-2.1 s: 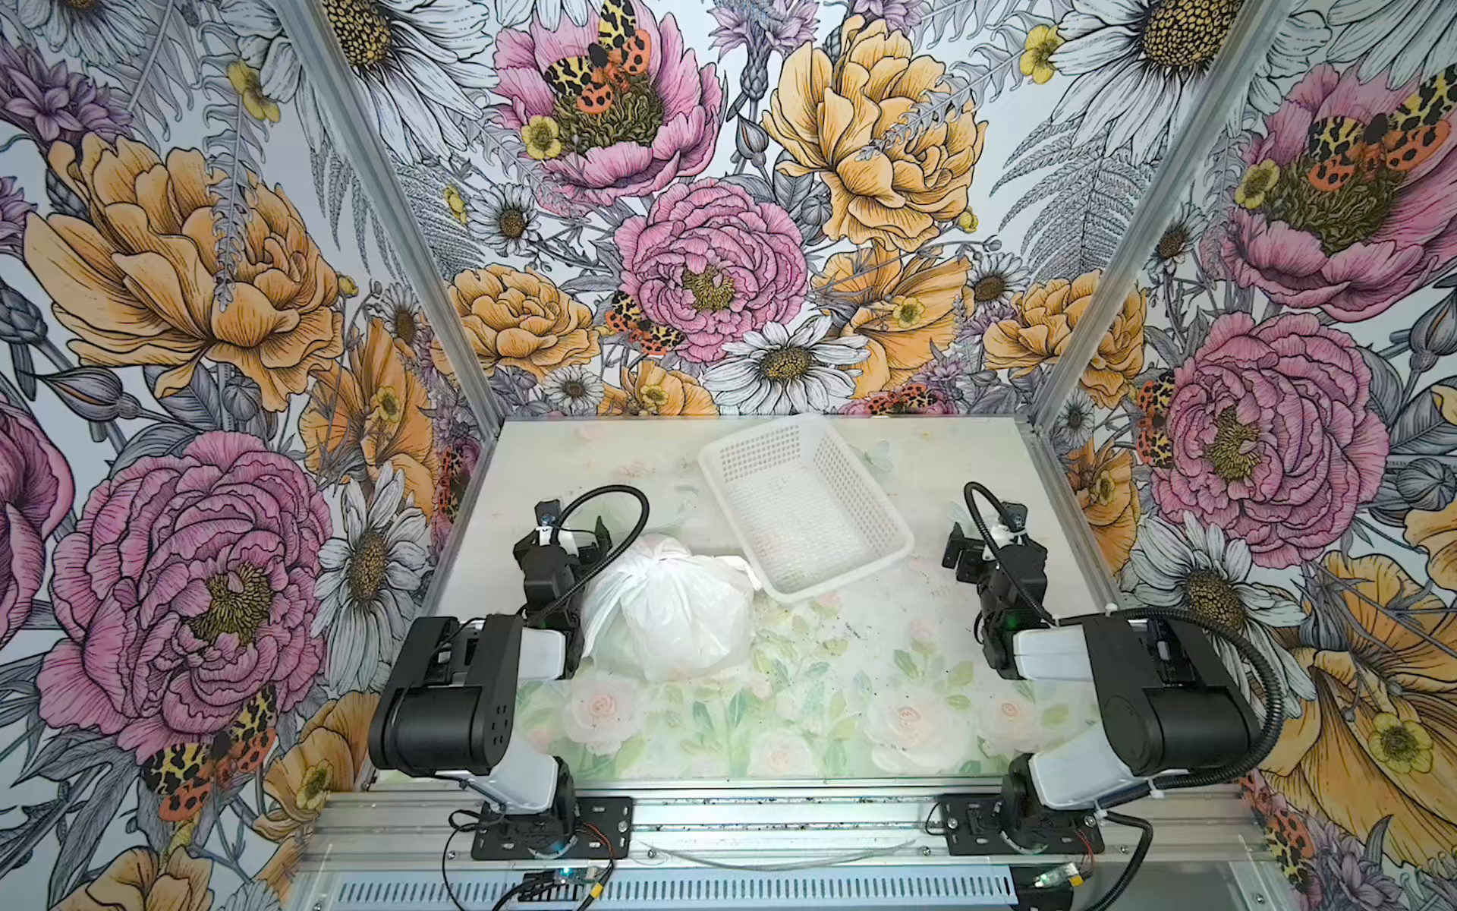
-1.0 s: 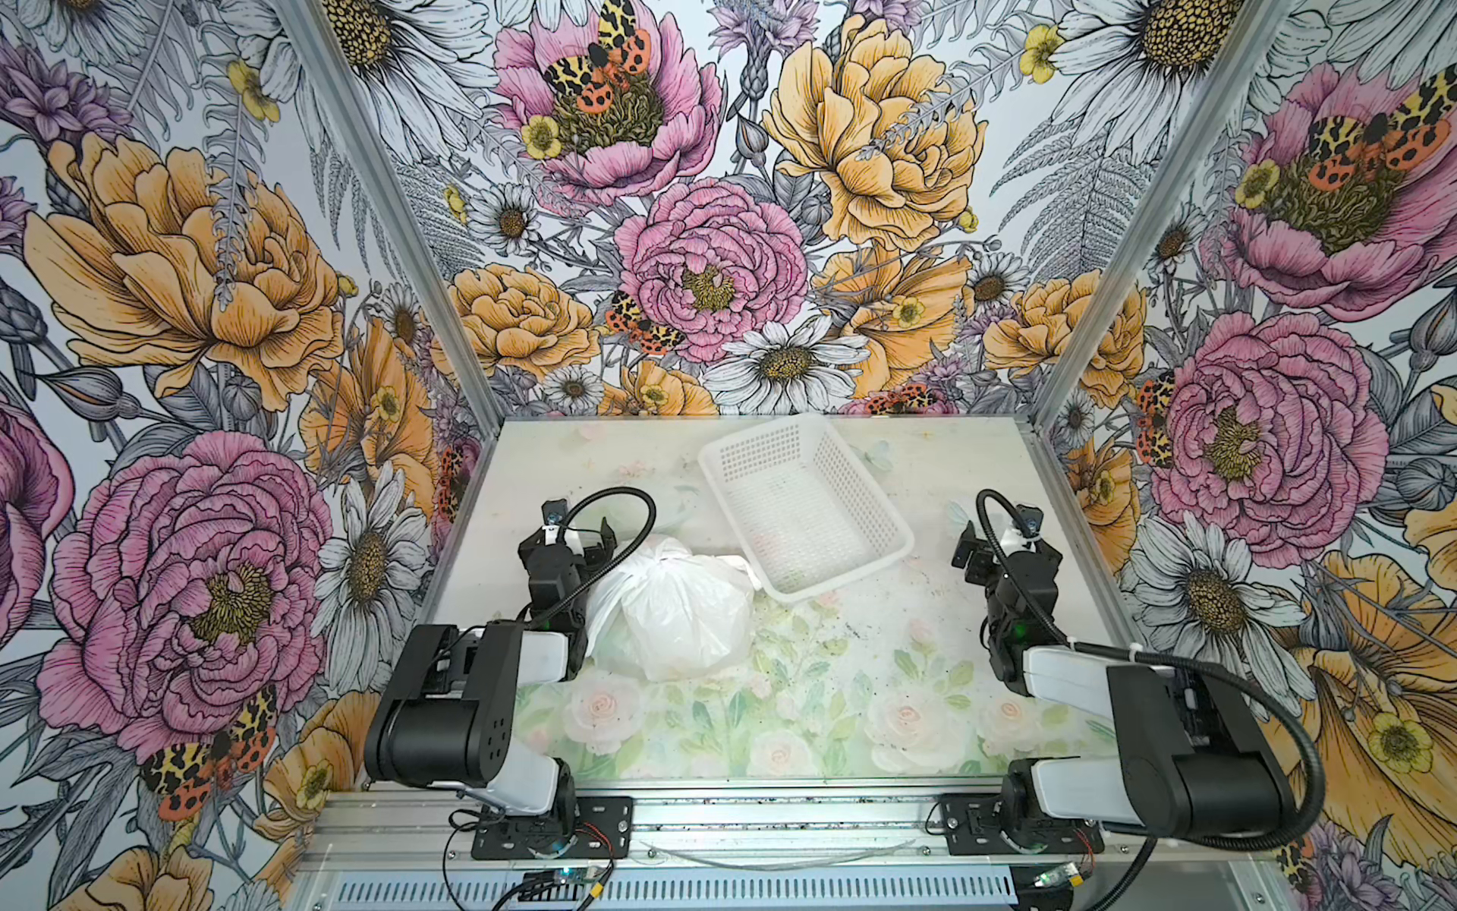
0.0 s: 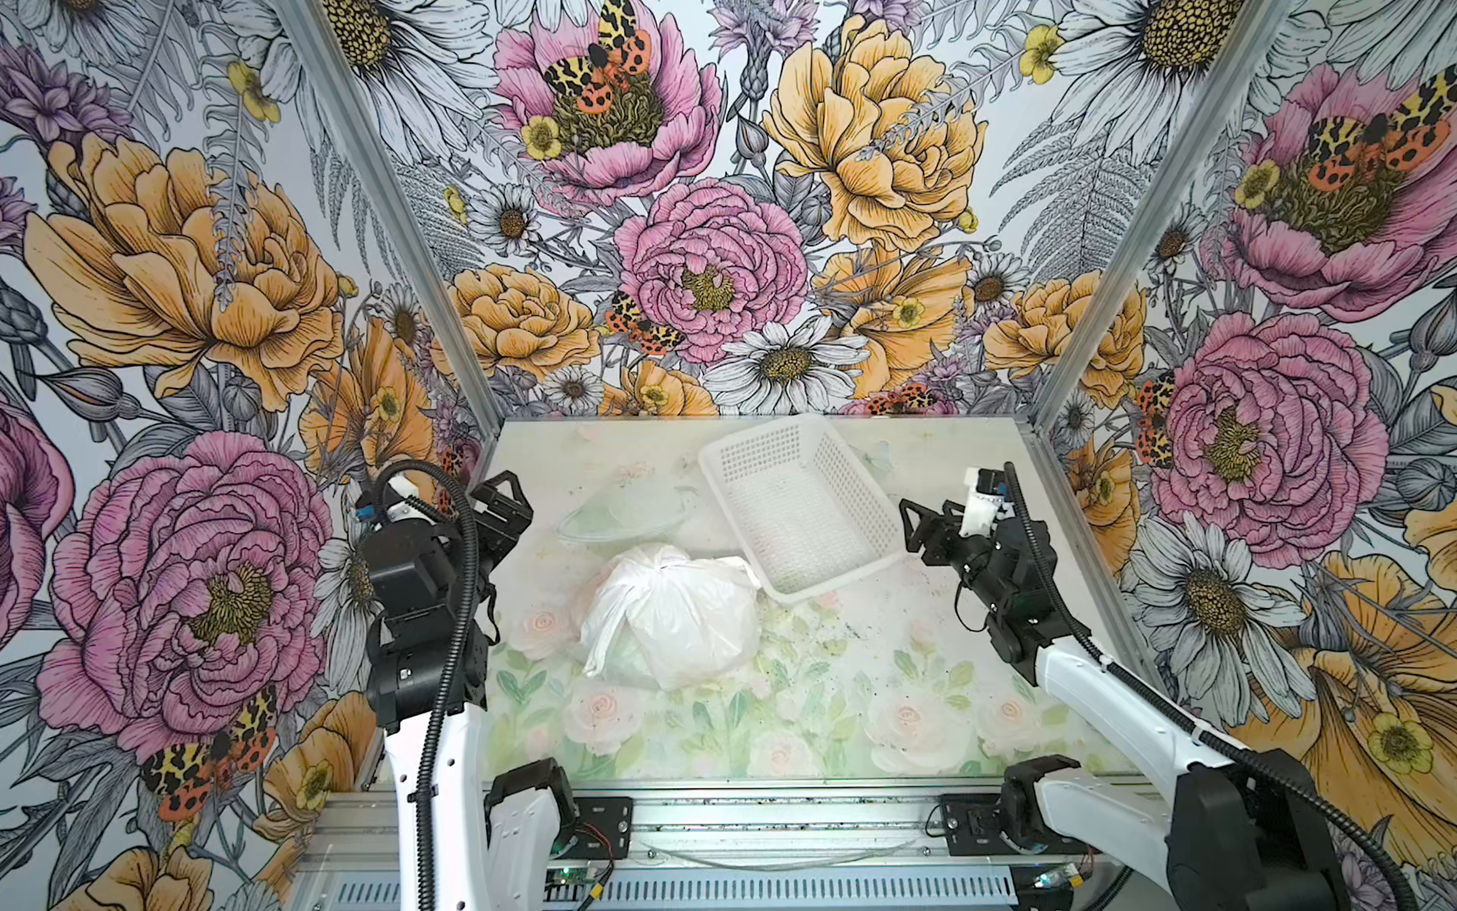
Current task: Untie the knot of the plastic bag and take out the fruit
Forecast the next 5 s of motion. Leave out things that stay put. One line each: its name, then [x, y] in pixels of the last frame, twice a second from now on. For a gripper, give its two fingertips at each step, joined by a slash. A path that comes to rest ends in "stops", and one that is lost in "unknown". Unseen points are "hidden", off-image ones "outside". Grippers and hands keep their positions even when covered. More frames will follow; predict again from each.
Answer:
robot's left gripper: [477, 522]/[515, 477] [550, 565]/[593, 530] [544, 561]/[588, 527] [544, 562]/[588, 527] [552, 562]/[597, 528] [580, 559]/[625, 527] [633, 546]/[635, 545] [607, 528]/[608, 528] [609, 553]/[658, 527] [649, 544]/[649, 544] [606, 539]/[606, 539]
robot's right gripper: [901, 503]/[941, 505] [785, 558]/[821, 526] [718, 622]/[744, 573] [665, 640]/[689, 588] [681, 611]/[682, 610] [695, 597]/[696, 596] [695, 597]/[695, 595] [707, 587]/[707, 586] stops

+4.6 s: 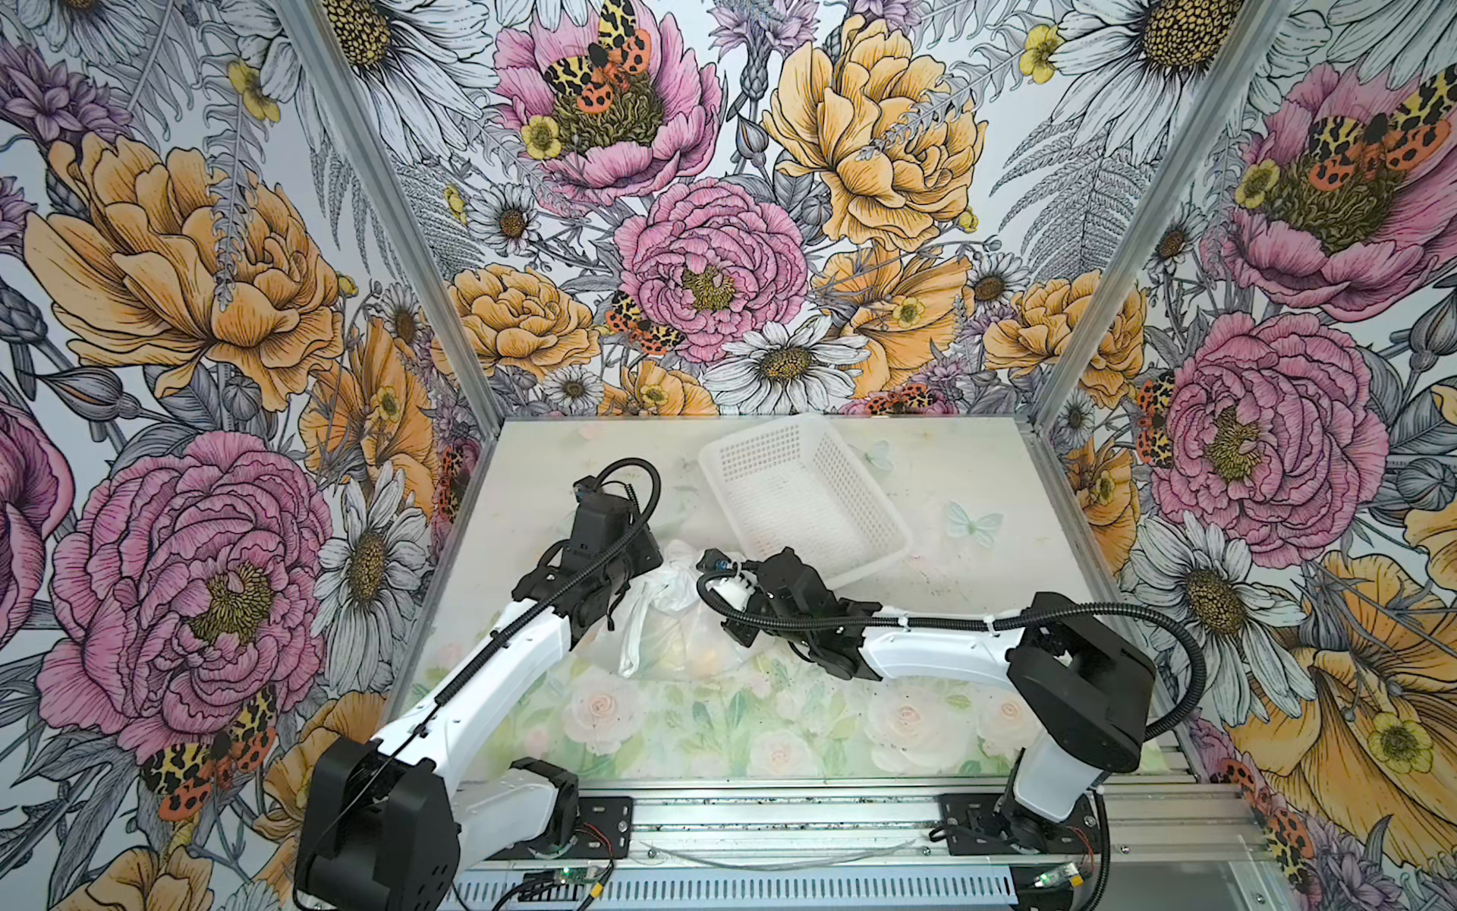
white plastic bag: [678, 610] [672, 609] [666, 608] [664, 606] [666, 605] [668, 600] [669, 597] [662, 599] [655, 608] stops
robot's left gripper: [642, 539]/[642, 539] [597, 541]/[597, 541] [569, 548]/[569, 547] [572, 549]/[572, 549] [574, 548]/[574, 548] [571, 546]/[571, 545] [540, 558]/[540, 558] [539, 556]/[539, 556] [558, 551]/[559, 551] [559, 547]/[559, 547] [545, 575]/[582, 542]
robot's right gripper: [706, 587]/[707, 586] [715, 585]/[715, 584] [732, 579]/[733, 578] [727, 581]/[763, 538] [720, 565]/[724, 560] [765, 550]/[766, 549] [792, 536]/[793, 535] [797, 548]/[798, 547] [755, 576]/[786, 534] [687, 607]/[704, 576] [704, 584]/[705, 583]

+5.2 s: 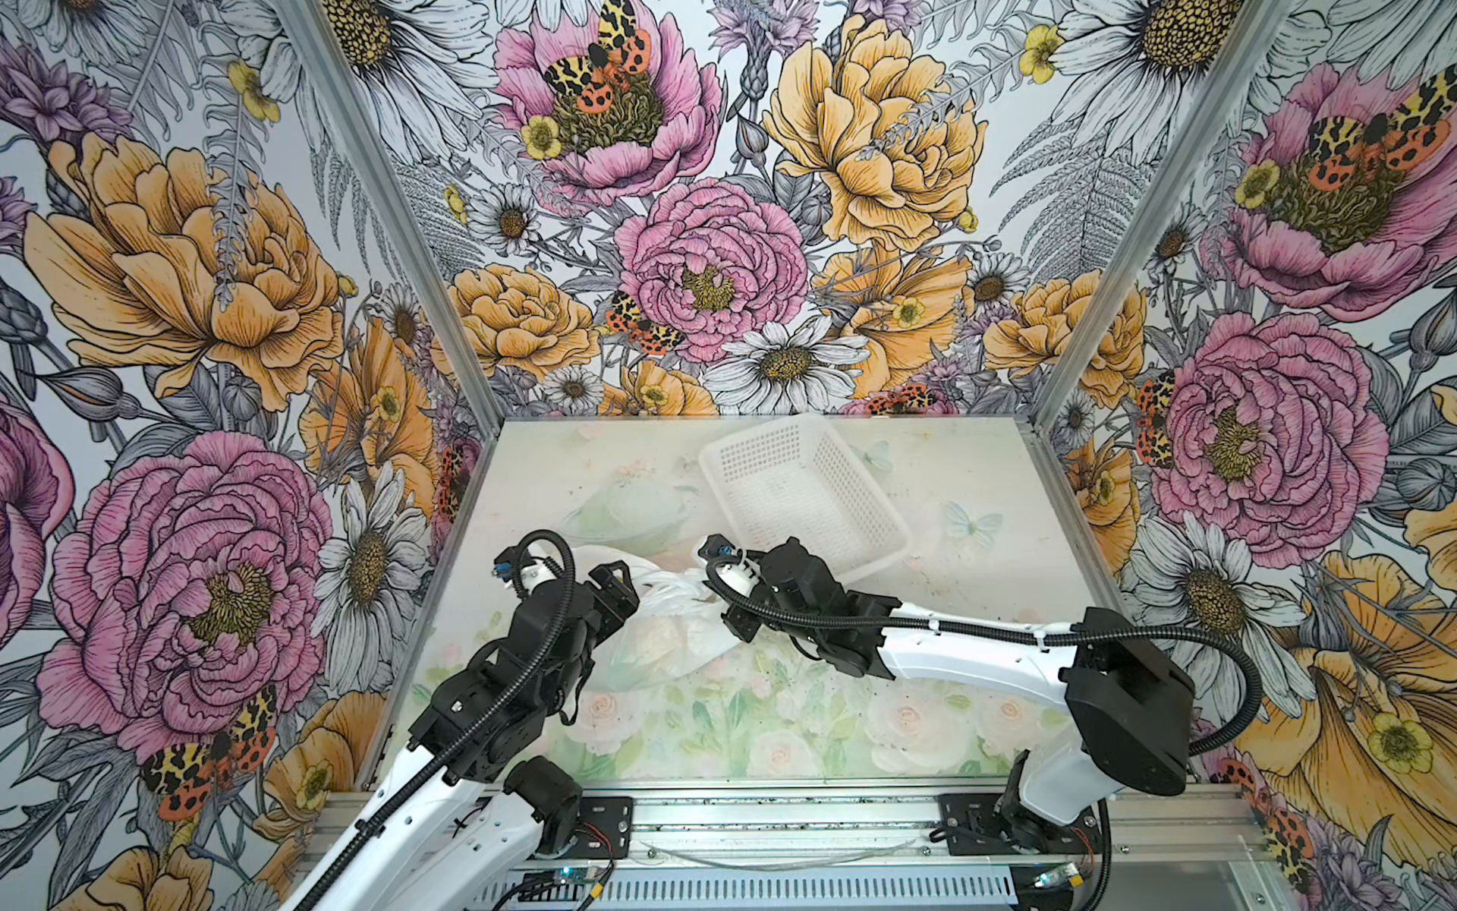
white plastic bag: [651, 615] [658, 615] [665, 608] [672, 596] [678, 589] [676, 588] [676, 588] [674, 583] [670, 583] [673, 585] [681, 585]
robot's left gripper: [583, 600]/[625, 567] [610, 620]/[654, 583] [611, 587]/[611, 586] [596, 579]/[596, 579] [593, 555]/[593, 555] [598, 533]/[598, 533] [599, 535]/[599, 535] [584, 530]/[595, 523] [526, 426]/[583, 403] [706, 472]/[750, 516] [678, 478]/[716, 528]
robot's right gripper: [705, 579]/[706, 578] [710, 583]/[711, 582] [728, 567]/[729, 566] [767, 543]/[769, 542] [770, 545]/[798, 523] [759, 536]/[793, 512] [753, 535]/[786, 517] [769, 508]/[770, 507] [776, 517]/[778, 516] [779, 518]/[780, 517] [792, 515]/[793, 515]

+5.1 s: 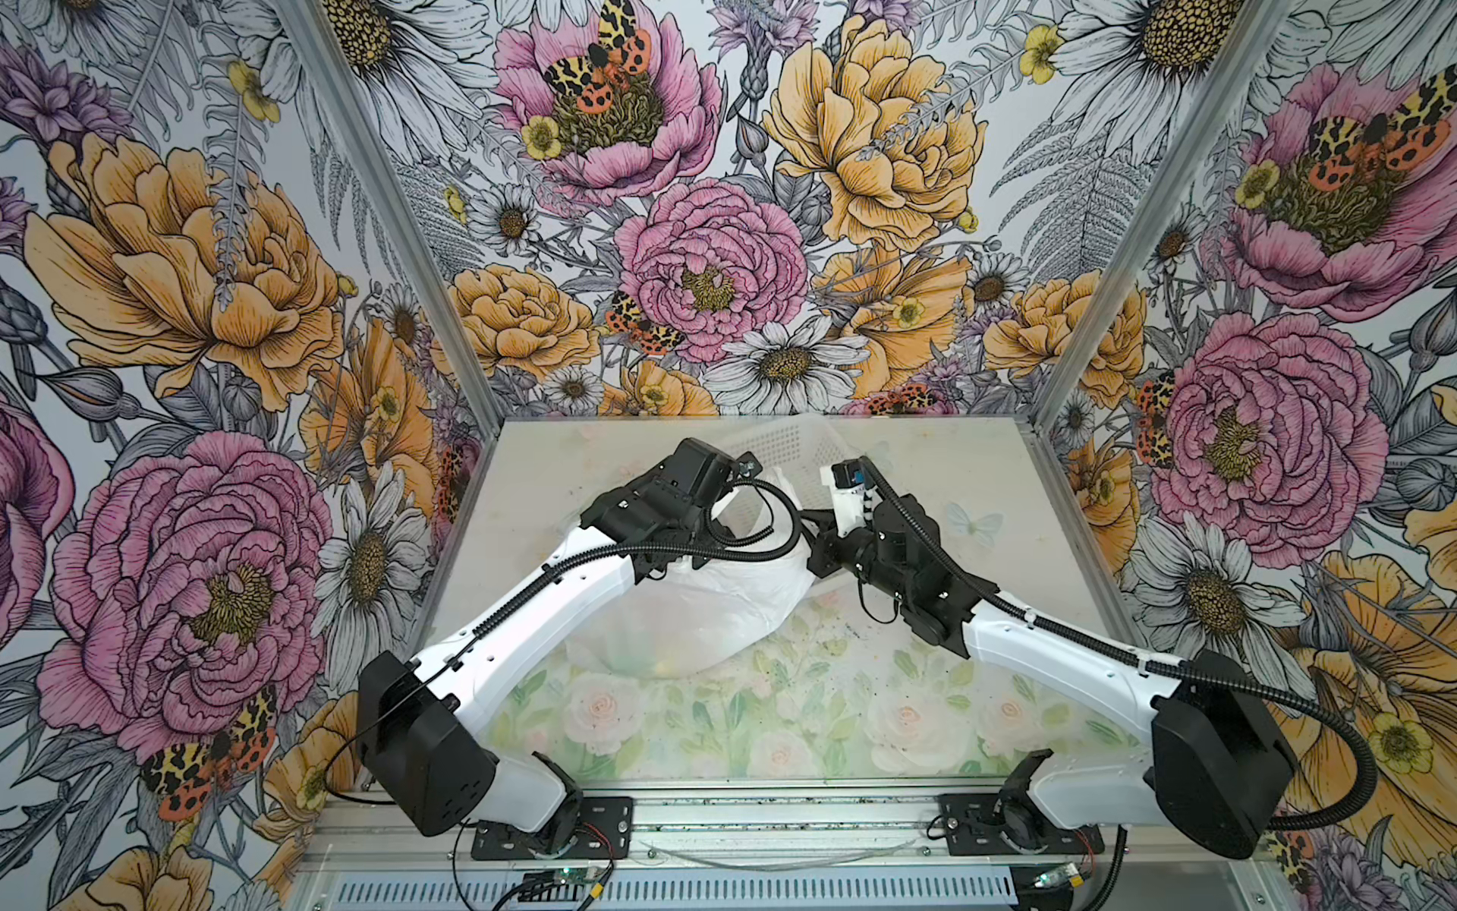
white plastic bag: [683, 585] [690, 588] [694, 589] [692, 583] [660, 524] [619, 485] [642, 499] [644, 528] [644, 528] [658, 531] [672, 524]
red fruit: hidden hidden hidden hidden [678, 533] [635, 501] [669, 501] [676, 524] [676, 517] [679, 521] [688, 521]
yellow fruit: hidden hidden hidden [701, 572] [665, 510] [628, 478] [665, 478] hidden [656, 526] [663, 532] [677, 519]
orange fruit: hidden hidden hidden hidden hidden hidden [690, 515] [688, 542] [685, 537] [693, 542] [706, 541]
robot's left gripper: [672, 479]/[710, 529] [660, 493]/[697, 544] [654, 498]/[681, 537] [649, 477]/[649, 478] [615, 408]/[615, 408] [595, 362]/[595, 362] [638, 425]/[638, 425] [654, 481]/[654, 481] [656, 481]/[656, 481] [633, 496]/[668, 516] [633, 487]/[634, 487]
robot's right gripper: [794, 514]/[795, 514] [802, 511]/[803, 510] [807, 513]/[808, 512] [798, 514]/[817, 506] [796, 518]/[833, 504] [802, 514]/[841, 500] [796, 520]/[837, 505] [773, 536]/[812, 510] [730, 566]/[764, 528] [775, 523]/[776, 523] [813, 513]/[814, 512]

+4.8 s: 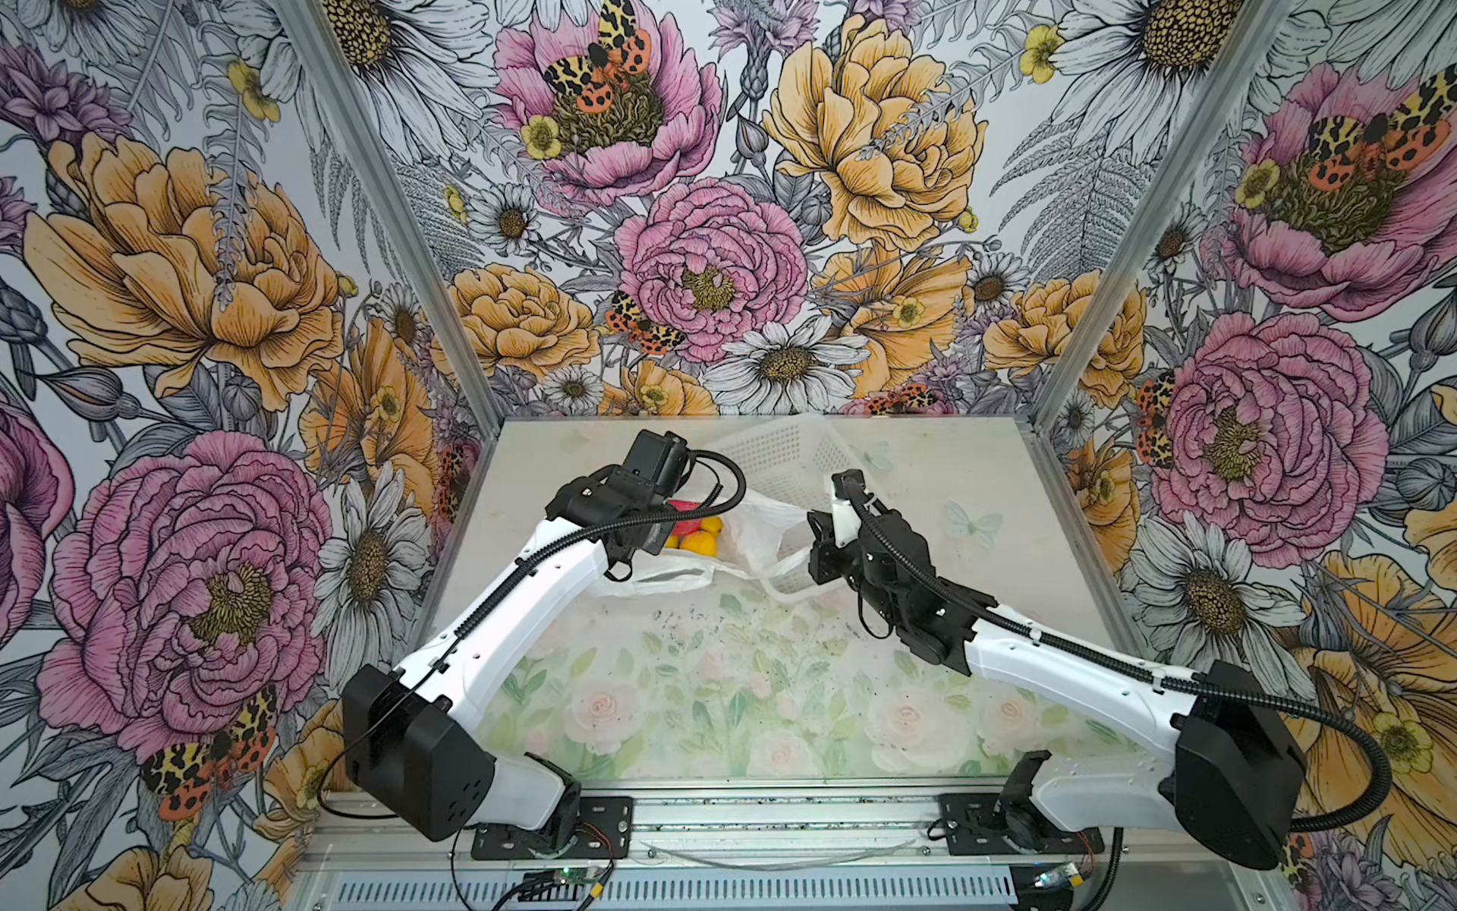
yellow fruit: [669, 533] [688, 499] hidden hidden hidden [669, 540] [666, 536] [662, 533] [664, 548] stops
robot's left gripper: [632, 509]/[636, 511] [632, 402]/[632, 402] [664, 476]/[665, 476] [639, 563]/[640, 563] [635, 552]/[635, 552] [645, 538]/[645, 538] [639, 535]/[639, 535] [634, 534]/[635, 534] [646, 530]/[646, 530] stops
robot's right gripper: [809, 516]/[810, 515] [788, 505]/[789, 504] [772, 498]/[773, 497] [812, 510]/[823, 508] [736, 569]/[755, 554] [684, 569]/[695, 562] [711, 561]/[729, 551] [722, 560]/[723, 559] [676, 554]/[710, 535] [649, 613]/[676, 586] [668, 551]/[705, 534]

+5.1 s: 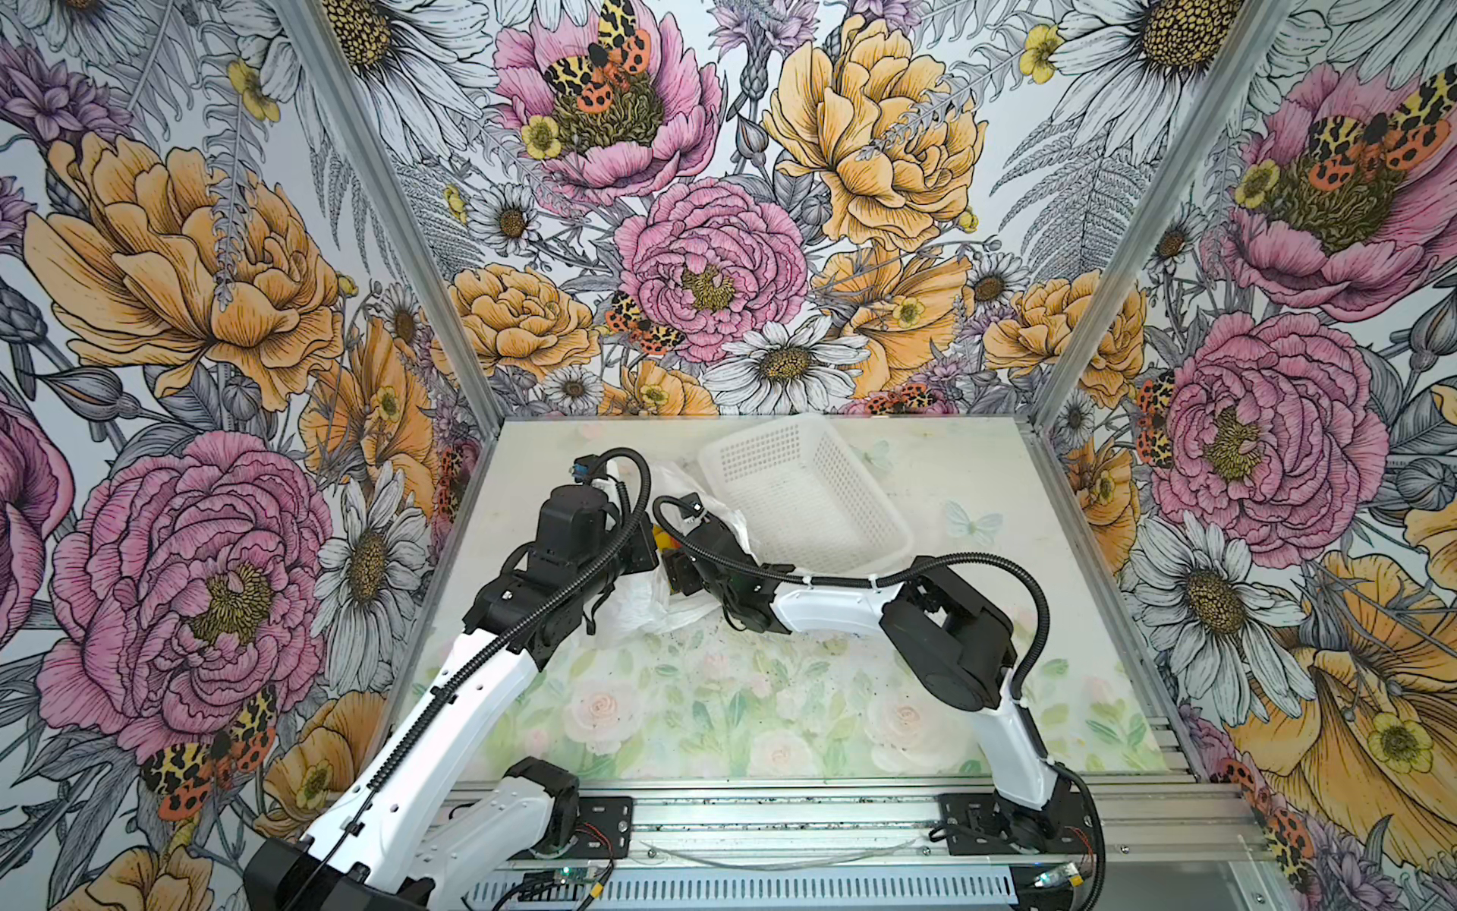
red fruit: hidden hidden hidden hidden hidden hidden [692, 581] [694, 586] [680, 633] stops
yellow fruit: [665, 547] [661, 549] [658, 552] hidden [667, 572] [663, 576] [657, 562] [656, 555] [658, 563] stops
robot's right gripper: [666, 551]/[705, 533] [682, 549]/[697, 541] [690, 571]/[703, 560] [660, 552]/[695, 533] [676, 543]/[704, 529] [672, 551]/[700, 537] [681, 559]/[706, 546] [685, 565]/[711, 552] [670, 628]/[695, 611] [671, 612]/[703, 589] [680, 599]/[708, 581]

